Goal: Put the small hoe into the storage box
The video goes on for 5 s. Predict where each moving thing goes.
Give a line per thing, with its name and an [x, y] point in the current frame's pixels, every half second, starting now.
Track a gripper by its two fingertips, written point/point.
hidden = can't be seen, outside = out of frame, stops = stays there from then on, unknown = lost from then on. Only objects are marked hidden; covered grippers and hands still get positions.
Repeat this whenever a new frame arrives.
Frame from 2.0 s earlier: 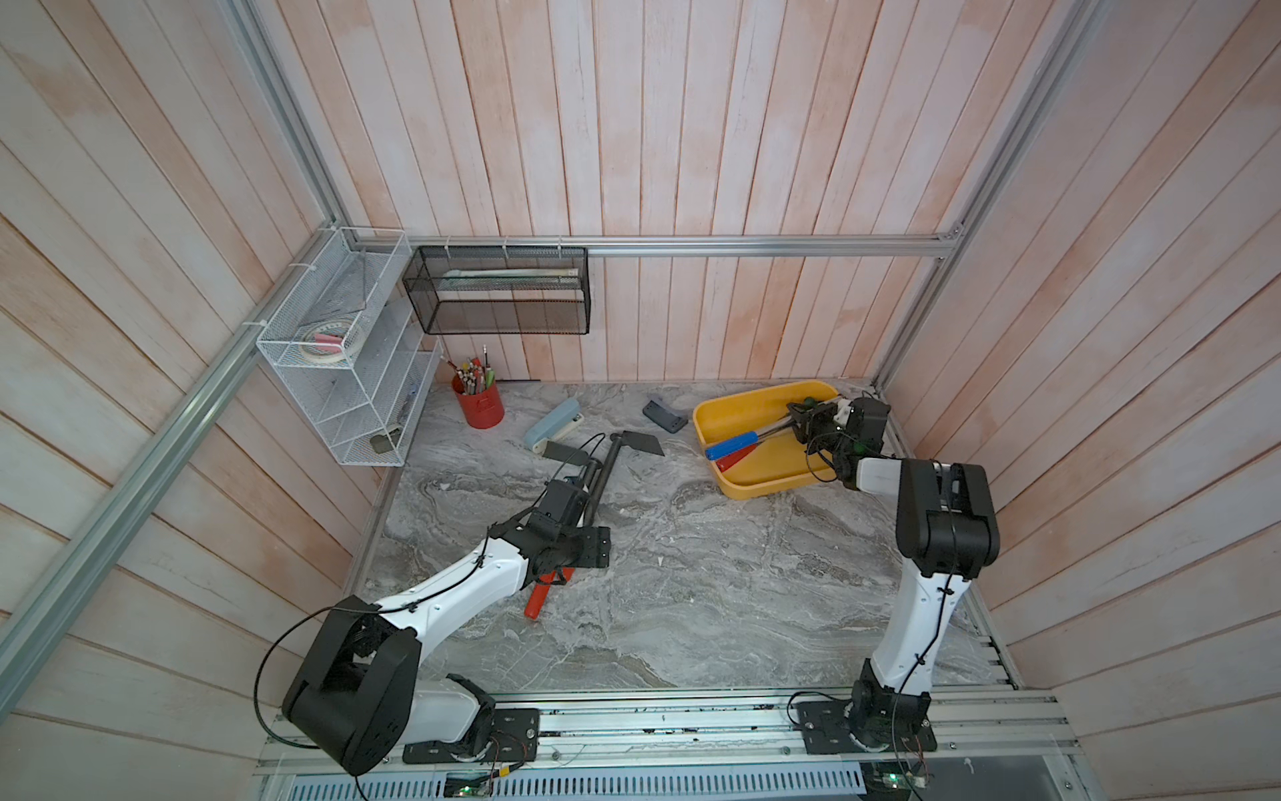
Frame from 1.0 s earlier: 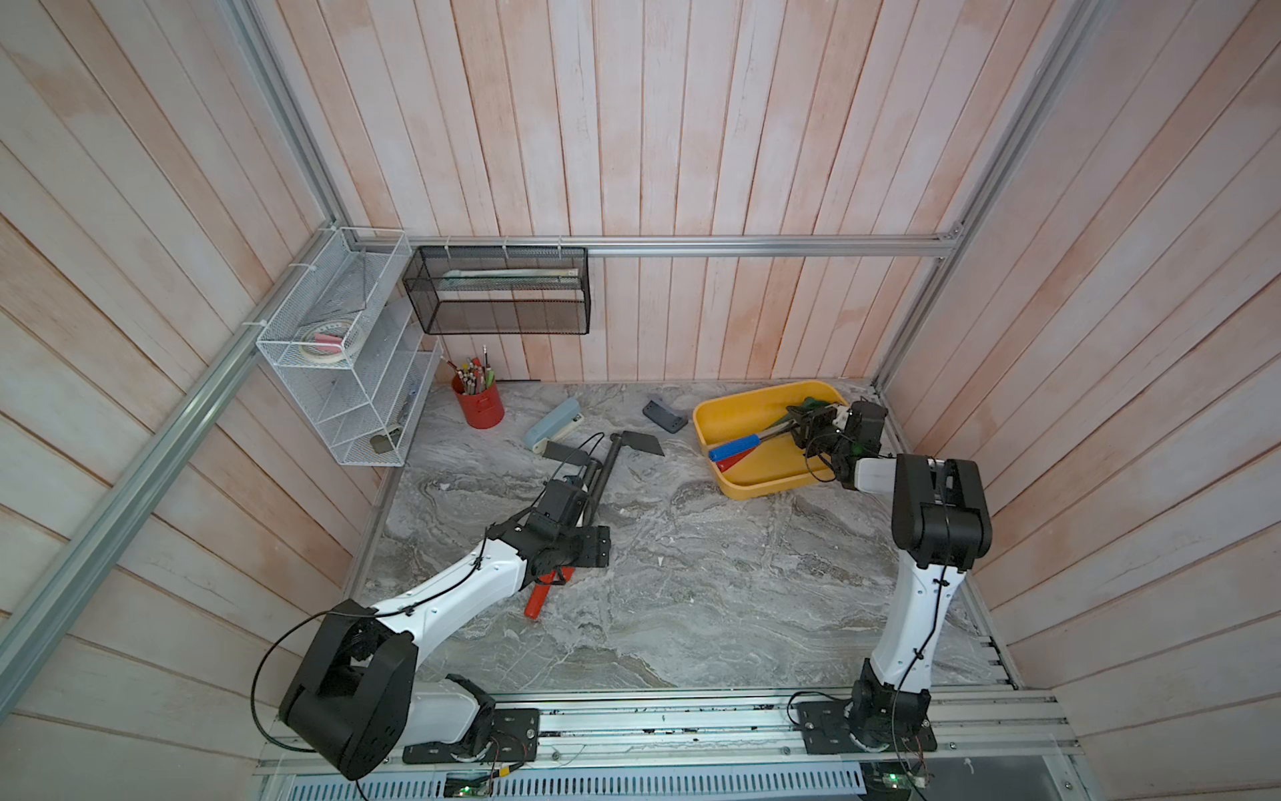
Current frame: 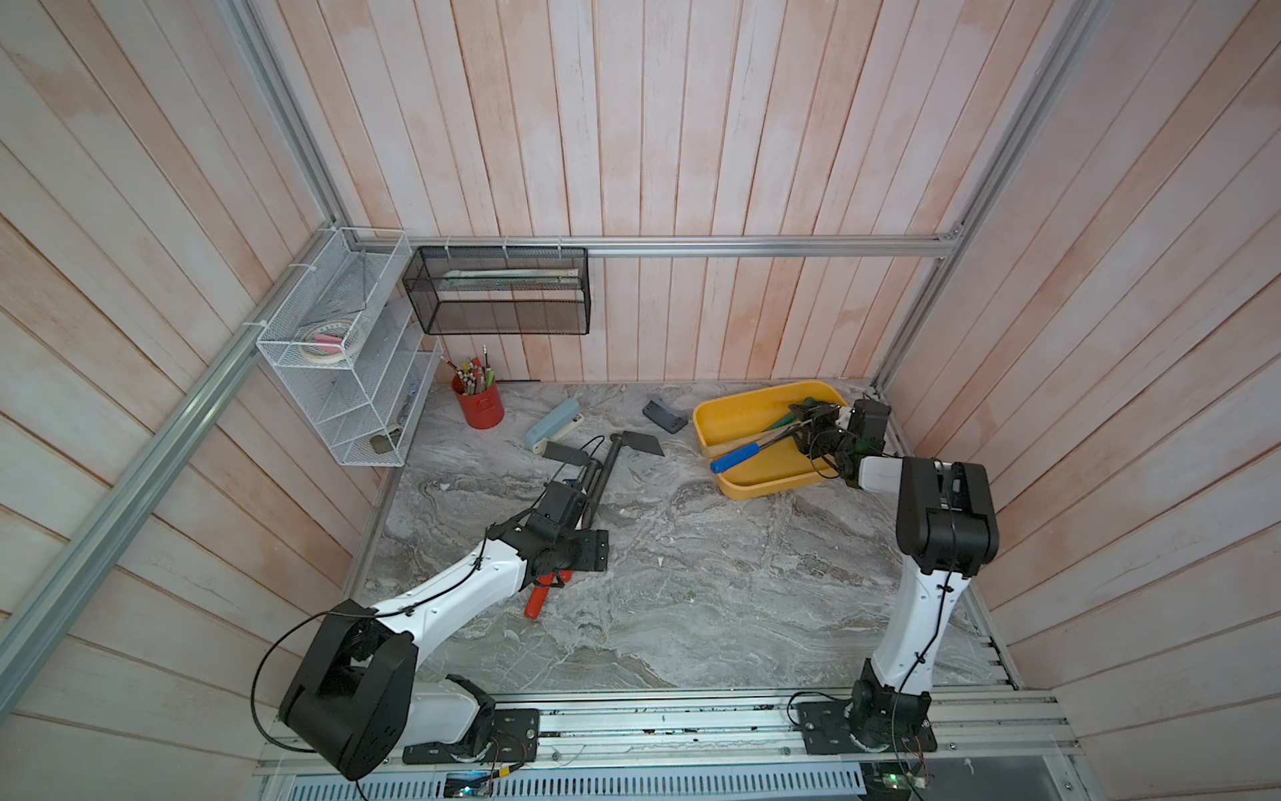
robot's left gripper: [565, 549]/[607, 550] [565, 550]/[606, 551] [560, 549]/[603, 550] [556, 537]/[598, 536] [569, 529]/[609, 529] [580, 518]/[616, 519] [583, 517]/[617, 518] [583, 517]/[615, 518] [584, 518]/[607, 520] stops
robot's right gripper: [790, 407]/[789, 426] [795, 416]/[796, 436] [797, 419]/[799, 438] [805, 417]/[811, 436] [801, 419]/[812, 434] [769, 435]/[783, 447] [767, 445]/[781, 456] [763, 451]/[777, 462] stops

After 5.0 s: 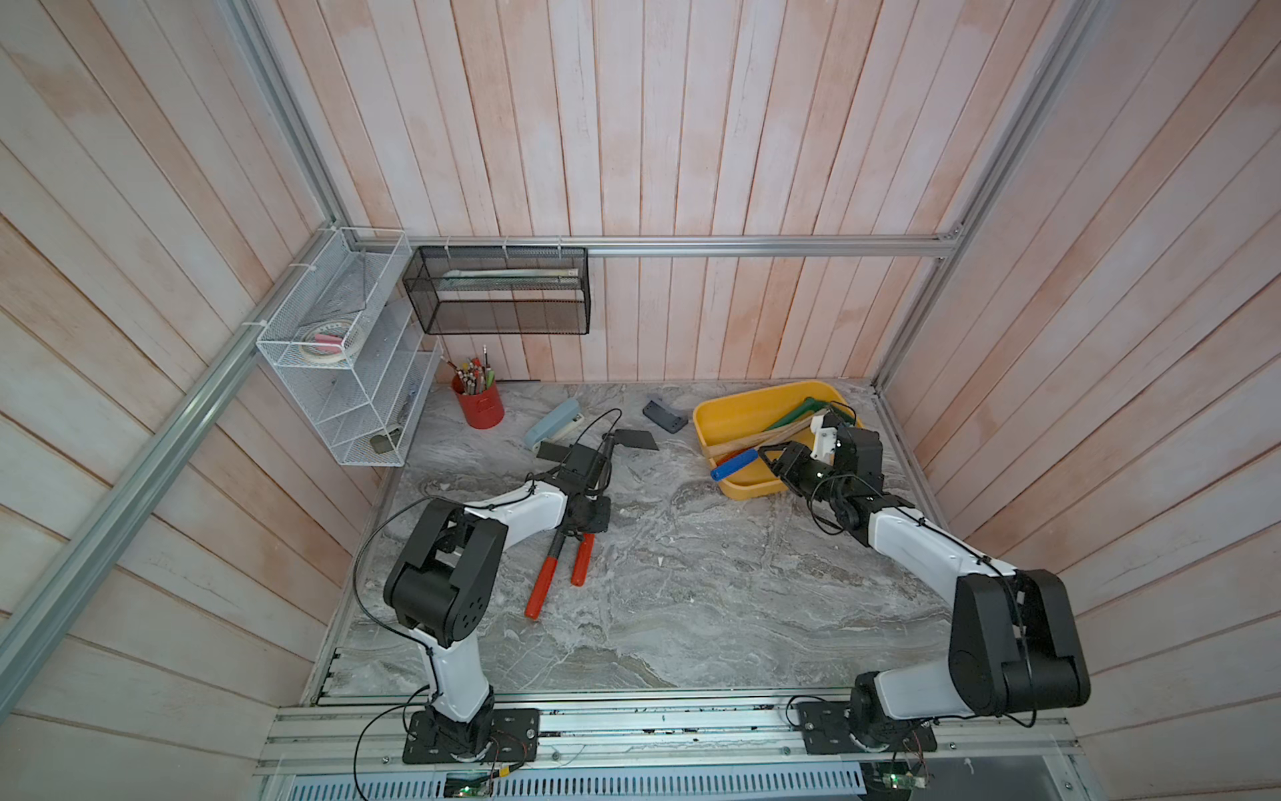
robot's right gripper: [760, 450]/[772, 462] [744, 452]/[756, 464] [706, 453]/[717, 466] [665, 466]/[674, 480] [633, 468]/[643, 482] [609, 479]/[620, 493] [595, 488]/[606, 501] [592, 489]/[600, 501] [592, 492]/[597, 498] [593, 488]/[598, 494] [597, 478]/[603, 482]

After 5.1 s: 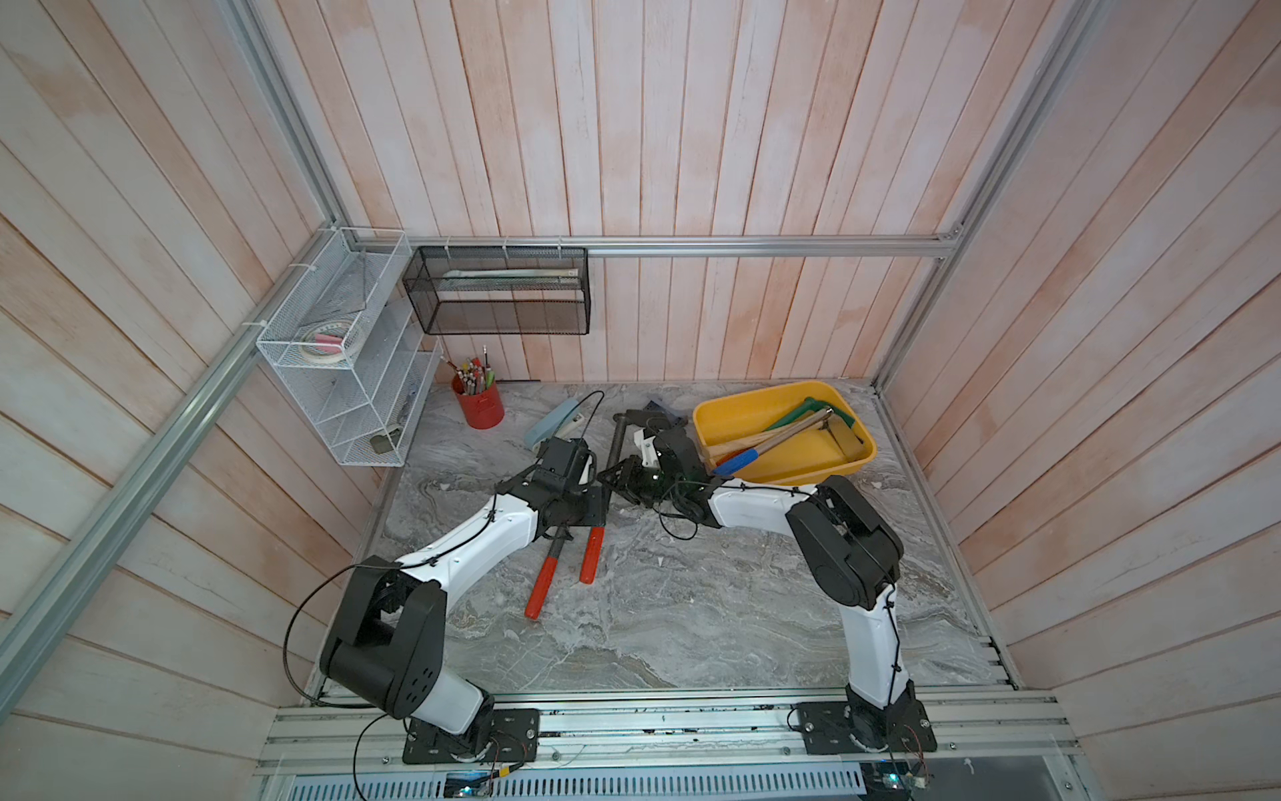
red-handled small hoe: [611, 489] [628, 469] [659, 451] [695, 433] [727, 421] [747, 407] [757, 411] [771, 400] stops
robot's right gripper: [598, 476]/[603, 481] [615, 454]/[620, 458] [646, 436]/[650, 442] [690, 416]/[693, 423] [719, 404]/[720, 412] [740, 392]/[740, 400] [751, 396]/[750, 404] [768, 385]/[766, 394] [772, 385]/[770, 394] [770, 391]/[768, 400] [767, 397]/[765, 405]

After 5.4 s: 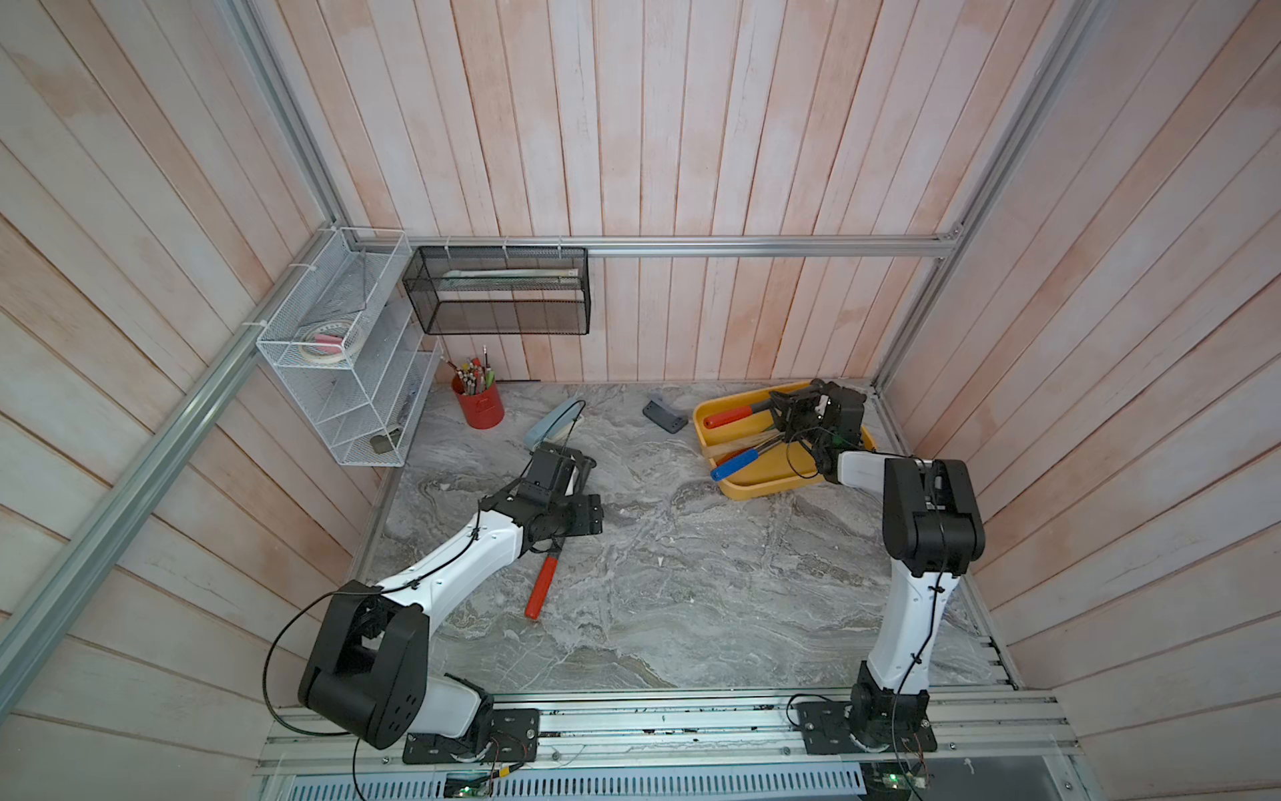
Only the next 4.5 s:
robot's right gripper: [771, 392]/[768, 401] [768, 390]/[767, 399] [768, 384]/[767, 393] [769, 386]/[768, 395] [776, 402]/[775, 411] [777, 400]/[775, 411] [777, 398]/[775, 412] [769, 400]/[768, 415] [756, 403]/[755, 420] [751, 402]/[749, 420]

